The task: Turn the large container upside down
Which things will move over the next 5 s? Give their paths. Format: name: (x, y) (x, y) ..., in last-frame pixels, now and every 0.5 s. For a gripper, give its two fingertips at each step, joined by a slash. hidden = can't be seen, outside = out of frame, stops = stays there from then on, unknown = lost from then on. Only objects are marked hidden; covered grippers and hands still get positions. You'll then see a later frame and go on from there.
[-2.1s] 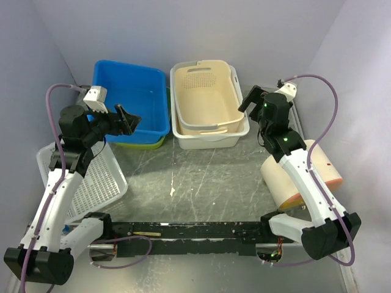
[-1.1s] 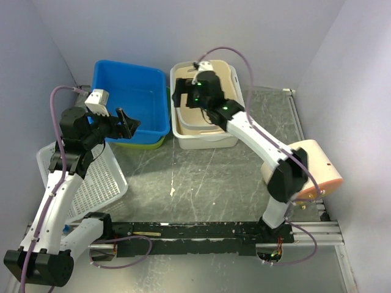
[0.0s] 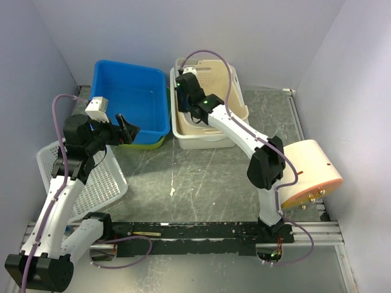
cream perforated basket: (211, 98) (213, 101) (212, 101) (211, 101) (210, 99) (215, 78) (227, 62) (246, 61) (259, 62) (247, 71) (236, 81)
large white tub: (208, 107) (211, 110) (211, 110) (211, 110) (211, 110) (211, 110) (211, 110) (211, 110) (208, 110) (194, 113) (179, 115)
blue tub: (129, 103) (129, 103) (129, 103) (129, 103) (129, 103) (129, 103) (129, 102) (129, 102) (126, 101) (113, 98) (101, 94)
green basin: (134, 117) (134, 117) (134, 117) (134, 117) (134, 117) (134, 117) (134, 117) (134, 117) (132, 117) (121, 114) (110, 112)
robot's left gripper: (120, 127)/(138, 128) (121, 127)/(139, 128) (121, 128)/(139, 129) (120, 128)/(138, 129) (121, 129)/(139, 130) (130, 122)/(146, 122) (143, 110)/(157, 111) (170, 116)/(183, 120) (201, 116)/(217, 120) (192, 116)/(209, 118) (152, 115)/(171, 113)
robot's right gripper: (181, 104)/(182, 103) (182, 111)/(186, 110) (178, 111)/(191, 107) (179, 118)/(189, 114) (181, 116)/(183, 115) (183, 102)/(185, 101) (227, 50)/(229, 51) (257, 57)/(258, 58) (273, 53)/(274, 54) (277, 71)/(278, 72) (249, 82)/(249, 83)

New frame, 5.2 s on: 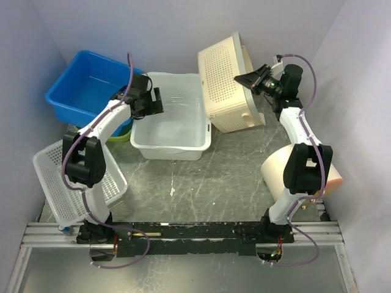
cream perforated basket: (230, 85) (224, 91) (223, 96) (225, 96) (225, 96) (226, 96) (227, 96) (241, 95) (248, 96) (257, 98) (269, 105)
large white tub: (172, 116) (165, 117) (162, 118) stops
blue tub: (95, 93) (87, 92) stops
green basin: (105, 110) (100, 108) stops
robot's left gripper: (143, 115)/(161, 111) (135, 112)/(154, 107) (169, 100)/(187, 98) (189, 103)/(204, 99) (200, 101)/(213, 96) (204, 101)/(216, 96) (205, 100)/(217, 95) (228, 97)/(238, 94) (247, 104)/(257, 102) (242, 103)/(252, 103) (217, 104)/(230, 105)
robot's right gripper: (235, 78)/(235, 79) (232, 83)/(232, 84) (234, 83)/(238, 93) (242, 75)/(255, 83) (243, 82)/(257, 86) (245, 85)/(256, 88) (245, 86)/(251, 87) (269, 94)/(273, 97) (281, 97)/(291, 105) (287, 97)/(301, 110) (282, 78)/(300, 89)

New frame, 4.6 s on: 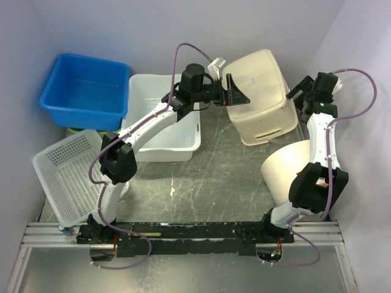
cream perforated basket: (260, 99) (272, 107) (275, 106) (288, 106) stops
large white tub: (161, 118) (161, 118) (161, 118) (161, 118) (161, 118) (164, 117) (188, 120) (188, 120) (188, 116) (168, 109) (178, 109)
robot's left gripper: (240, 103)/(251, 103) (202, 99)/(215, 100) (176, 105)/(193, 107) (173, 113)/(191, 115) (158, 116)/(178, 118) (146, 129)/(167, 129) (131, 118)/(153, 115) (102, 117)/(122, 107) (102, 120)/(122, 111) (94, 86)/(115, 78) (105, 91)/(124, 84)
robot's right gripper: (290, 95)/(304, 109) (256, 80)/(275, 87) (219, 97)/(238, 99) (244, 99)/(261, 105) (206, 95)/(224, 98) (198, 114)/(216, 115) (187, 101)/(207, 101) (141, 122)/(160, 117) (154, 124)/(157, 123) (163, 93)/(164, 95) (190, 91)/(190, 93)

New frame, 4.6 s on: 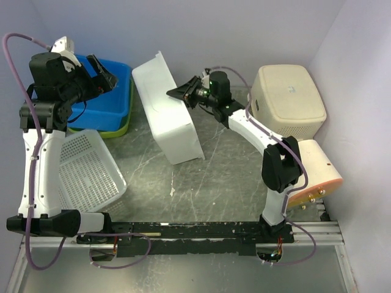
large white tub: (168, 110) (180, 109) (192, 108) (197, 110) (195, 120) (202, 121) (214, 117) (222, 114) (222, 114) (223, 110) (223, 110)
robot's left gripper: (96, 86)/(117, 78) (107, 91)/(126, 84) (116, 95)/(134, 89) (122, 97)/(139, 92) (147, 106)/(163, 103) (167, 130)/(182, 128) (194, 117)/(207, 115) (144, 83)/(163, 82) (124, 109)/(144, 105) (115, 99)/(137, 97) (121, 97)/(140, 99)
robot's right gripper: (167, 94)/(168, 96) (198, 90)/(198, 96) (212, 90)/(217, 105) (223, 96)/(233, 110) (232, 112)/(248, 123) (221, 116)/(241, 121) (228, 121)/(249, 124) (199, 156)/(217, 154) (206, 136)/(224, 139) (212, 131)/(231, 135) (215, 132)/(234, 135)

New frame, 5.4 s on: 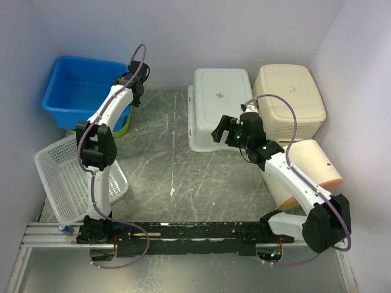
blue tub: (87, 93) (110, 81) (130, 86) (149, 102) (159, 101) (156, 109) (156, 111) (159, 111) (154, 113) stops
robot's left gripper: (126, 103)/(129, 103) (140, 86)/(144, 87) (149, 76)/(154, 76) (149, 95)/(151, 93) (152, 96)/(153, 94) (140, 102)/(140, 99) (128, 106)/(129, 99) (127, 118)/(134, 107) (114, 106)/(131, 101) (90, 113)/(107, 108) (63, 120)/(81, 116)
robot's right gripper: (213, 133)/(232, 137) (212, 134)/(230, 139) (214, 131)/(233, 136) (215, 130)/(234, 135) (214, 132)/(233, 136) (214, 132)/(232, 137) (213, 133)/(232, 137) (212, 134)/(231, 138) (212, 134)/(231, 138) (211, 134)/(230, 138) (207, 126)/(227, 130)

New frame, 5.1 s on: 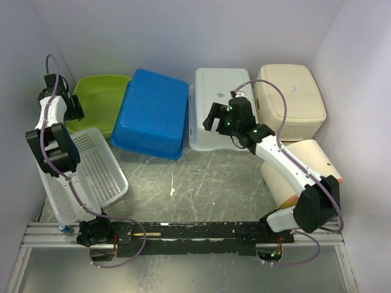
green basin: (100, 106) (100, 106) (97, 95) (94, 83) (99, 73) (139, 76) (153, 83) (158, 94) (165, 108) (175, 124) (191, 161)
robot's left gripper: (62, 125)/(80, 120) (70, 128)/(75, 126) (62, 113)/(62, 113) (58, 86)/(58, 86) (58, 76)/(59, 76) (94, 85)/(94, 85) (101, 89)/(102, 89) (94, 90)/(113, 87) (84, 69)/(105, 63) (85, 74)/(106, 65) (93, 90)/(112, 80)
robot's right gripper: (204, 123)/(223, 127) (194, 124)/(213, 127) (192, 124)/(212, 127) (194, 128)/(213, 130) (190, 120)/(209, 120) (152, 130)/(166, 110) (123, 143)/(135, 127) (133, 136)/(134, 134) (156, 115)/(158, 115) (171, 130)/(172, 130) (189, 153)/(190, 153)

